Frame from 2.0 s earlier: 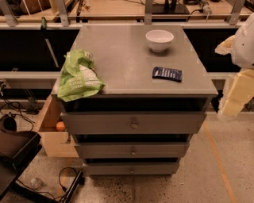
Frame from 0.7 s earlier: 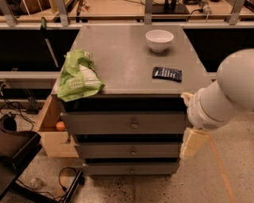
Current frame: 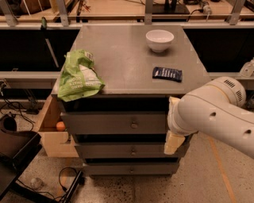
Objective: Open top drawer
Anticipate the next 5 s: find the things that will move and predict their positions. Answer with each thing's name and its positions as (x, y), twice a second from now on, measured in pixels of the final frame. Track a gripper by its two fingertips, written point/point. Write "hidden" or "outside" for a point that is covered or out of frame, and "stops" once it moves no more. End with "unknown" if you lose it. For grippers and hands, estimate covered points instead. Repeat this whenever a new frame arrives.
grey drawer with knob: (134, 120) (134, 120) (134, 120) (134, 120) (134, 120) (134, 120) (134, 121) (134, 123) (134, 124) (134, 126) (135, 128)
robot gripper with yellow fingers: (171, 98)/(168, 153) (173, 97)/(169, 151) (170, 101)/(167, 153) (167, 105)/(164, 154) (163, 105)/(162, 152) (160, 112)/(160, 142) (158, 117)/(158, 129) (159, 121)/(159, 131) (160, 126)/(160, 135) (160, 129)/(160, 138) (162, 133)/(161, 142)

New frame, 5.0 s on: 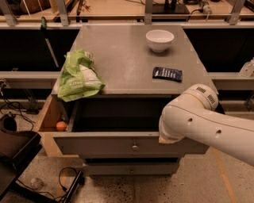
robot gripper with yellow fingers: (162, 133)/(161, 142) (170, 140)/(170, 145) (190, 152)/(190, 157) (207, 139)/(206, 146) (195, 125)/(194, 131) (178, 117)/(178, 122) (166, 115)/(166, 121) (164, 117)/(164, 122) (159, 121)/(158, 126) (157, 123)/(156, 128) (156, 126)/(156, 131)

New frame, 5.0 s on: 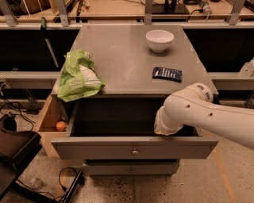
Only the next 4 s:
grey drawer with knob: (135, 130) (135, 133) (136, 140) (136, 141) (136, 143) (136, 150) (137, 152) stops
robot gripper with yellow fingers: (156, 126)/(156, 131) (160, 134)/(161, 139) (163, 140)/(166, 145) (166, 154)/(168, 160) (166, 157)/(168, 163) (167, 165)/(169, 171) (167, 167)/(169, 173) (166, 163)/(171, 177) (165, 158)/(173, 180)

